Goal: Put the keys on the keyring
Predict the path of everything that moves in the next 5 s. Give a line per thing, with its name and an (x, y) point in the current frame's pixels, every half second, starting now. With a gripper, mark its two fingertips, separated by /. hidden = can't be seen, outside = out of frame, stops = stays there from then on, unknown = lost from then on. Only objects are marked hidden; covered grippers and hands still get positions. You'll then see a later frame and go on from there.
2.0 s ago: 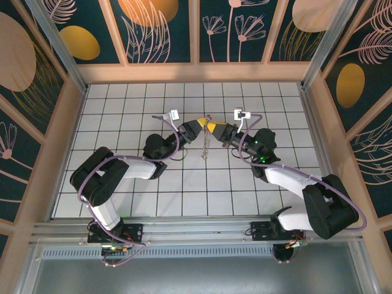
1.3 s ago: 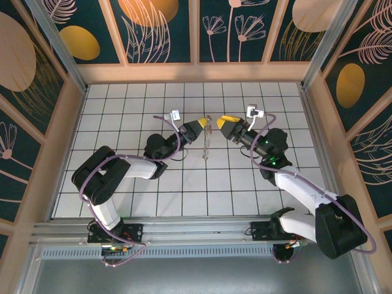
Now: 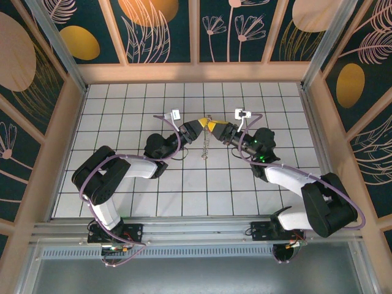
large metal keyring: (206, 137) (205, 136) (199, 135) (206, 135) (206, 135) (206, 137) (204, 136) (207, 132) (209, 128) (212, 124) (208, 123)
key with red tag: (209, 127) (209, 127) (210, 132) (211, 126) (210, 127) (209, 127) (207, 127) (211, 124) (216, 120) (217, 116) (213, 116)
robot's left gripper: (206, 120)/(206, 120) (206, 119)/(206, 119) (205, 118)/(205, 118) (205, 118)/(205, 118) (205, 118)/(205, 118) (205, 118)/(205, 118) (205, 118)/(205, 118) (204, 118)/(204, 118) (198, 113)/(201, 113) (195, 102)/(199, 103) (200, 103)/(203, 104)
robot's right gripper: (210, 123)/(211, 122) (209, 123)/(210, 123) (209, 122)/(209, 122) (209, 121)/(210, 121) (211, 119)/(214, 118) (210, 120)/(212, 119) (208, 120)/(209, 119) (208, 119)/(208, 119) (213, 117)/(213, 117) (217, 106)/(217, 106) (212, 108)/(212, 108)

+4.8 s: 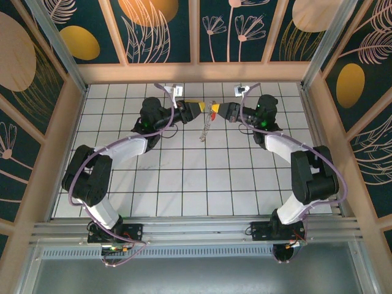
robot's left gripper: (200, 103)/(204, 104) (202, 107)/(204, 107) (203, 106)/(204, 107) (207, 110)/(207, 110) stops

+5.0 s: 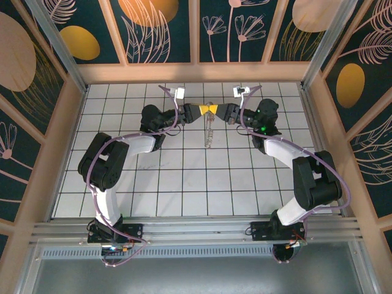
robot's right gripper: (210, 107)/(210, 107) (216, 106)/(217, 106) (218, 113)/(220, 113) (214, 116)/(216, 115) (210, 121)/(211, 121) (207, 126)/(207, 126) (222, 116)/(225, 114) (220, 111)/(221, 110) (215, 110)/(216, 109) (215, 109)/(215, 109) (214, 112)/(214, 112)

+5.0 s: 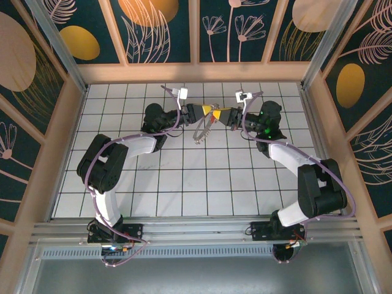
large metal keyring: (205, 124) (205, 125) (203, 125) (206, 126) (206, 126) (202, 122) (200, 122) (201, 122) (201, 120) (201, 118) (201, 115)
key with red tag: (213, 118) (214, 120) (212, 119) (212, 120) (213, 118) (208, 114) (207, 113) (208, 114) (208, 111) (208, 108) (208, 104)
robot's left gripper: (210, 108)/(210, 108) (210, 110)/(210, 110) (208, 109)/(208, 109) (209, 110)/(209, 110) (209, 109)/(209, 109) (204, 103)/(204, 103) (203, 104)/(203, 104) (203, 104)/(203, 104) (203, 104)/(203, 104) (198, 100)/(200, 100) (196, 89)/(199, 91)
robot's right gripper: (214, 112)/(214, 112) (213, 115)/(213, 115) (209, 116)/(209, 116) (216, 116)/(218, 115) (218, 108)/(219, 108) (212, 107)/(213, 107) (210, 103)/(211, 103) (207, 102)/(208, 102) (206, 102)/(206, 102) (211, 97)/(211, 97) (209, 92)/(209, 92)

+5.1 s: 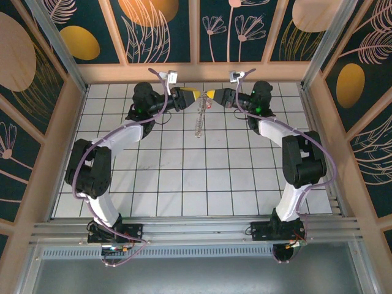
large metal keyring: (201, 115) (200, 116) (199, 117) (201, 118) (201, 119) (202, 118) (206, 121) (207, 119) (203, 117) stops
key with red tag: (208, 104) (207, 105) (205, 107) (205, 108) (205, 108) (205, 108) (208, 111) (208, 110) (207, 108) (205, 109) (203, 111)
robot's left gripper: (196, 91)/(199, 93) (199, 98)/(201, 99) (200, 97)/(201, 98) (201, 98)/(202, 99) (202, 98)/(202, 99) (202, 99)/(202, 99) (207, 102)/(207, 102) (204, 101)/(204, 101) (202, 97)/(202, 97) stops
robot's right gripper: (209, 93)/(209, 93) (207, 95)/(207, 95) (204, 96)/(204, 96) (204, 97)/(204, 97) (204, 96)/(204, 96) (204, 96)/(204, 96) (215, 94)/(216, 94) (220, 99)/(221, 99) (213, 100)/(213, 100) (208, 101)/(208, 101) (205, 102)/(205, 102)

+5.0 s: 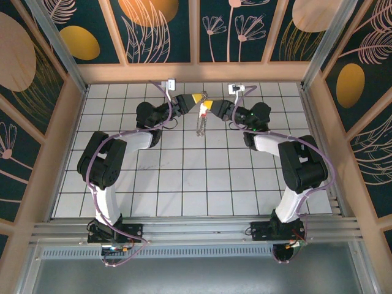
large metal keyring: (202, 114) (199, 115) (196, 114) (199, 115) (201, 115) (201, 115) (201, 115) (200, 114) (204, 115) (204, 122) (204, 125)
key with red tag: (203, 111) (201, 110) (200, 109) (204, 107) (205, 108) (205, 108) (205, 108) (205, 107) (212, 107) (210, 113) (208, 115)
robot's left gripper: (201, 96)/(201, 96) (200, 96)/(200, 96) (199, 94)/(199, 94) (201, 96)/(201, 96) (201, 96)/(201, 96) (201, 96)/(201, 96) (201, 96)/(201, 96) (199, 94)/(199, 95) (193, 92)/(195, 95) (198, 102)/(200, 105) (200, 103)/(201, 106)
robot's right gripper: (205, 102)/(205, 102) (203, 103)/(203, 103) (200, 101)/(200, 101) (211, 105)/(212, 105) (213, 97)/(215, 97) (206, 98)/(207, 99) (204, 96)/(204, 96) (203, 95)/(203, 95) (208, 95)/(209, 94) (208, 105)/(208, 105) (207, 105)/(207, 105)

